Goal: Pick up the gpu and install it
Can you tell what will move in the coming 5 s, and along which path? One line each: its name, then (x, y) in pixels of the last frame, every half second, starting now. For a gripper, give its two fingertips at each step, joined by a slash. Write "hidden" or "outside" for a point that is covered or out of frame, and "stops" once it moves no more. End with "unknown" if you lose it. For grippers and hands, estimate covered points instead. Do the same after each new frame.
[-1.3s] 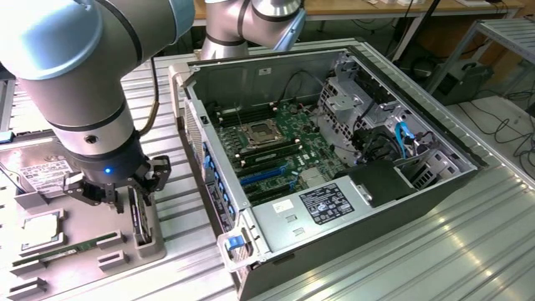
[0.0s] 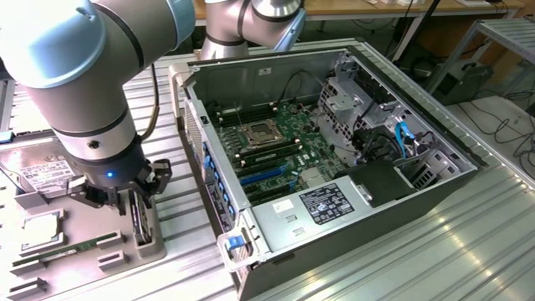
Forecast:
small graphics card: (140, 216) (140, 216) (140, 216) (139, 215) (139, 214) (137, 212) (135, 209) (132, 206) (130, 203) (129, 200) (127, 196)
gripper: (148, 205)/(126, 211) (143, 207)/(132, 210) (143, 207)/(132, 210) (143, 207)/(132, 210) (142, 205)/(131, 208) (141, 203)/(130, 206) (140, 200)/(128, 203) (139, 196)/(127, 199) (138, 193)/(125, 196) (136, 190)/(124, 193) (135, 186)/(122, 189)

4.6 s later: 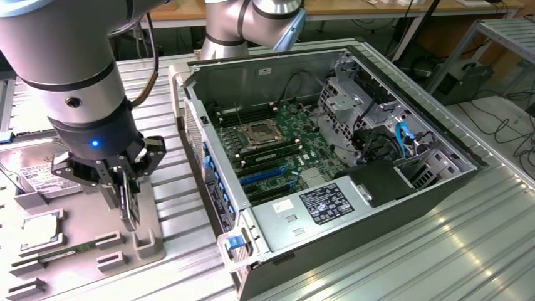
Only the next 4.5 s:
small graphics card: (129, 199) (127, 195) (125, 192) (124, 189) (121, 184) (119, 180) (117, 174) (114, 169) (112, 164) (110, 160)
gripper: (136, 189)/(124, 192) (134, 185)/(122, 188) (133, 182)/(120, 185) (132, 179)/(119, 182) (130, 174)/(116, 177) (128, 169)/(114, 172) (125, 164)/(111, 166) (123, 158)/(108, 160) (121, 153)/(106, 156) (119, 148)/(104, 151)

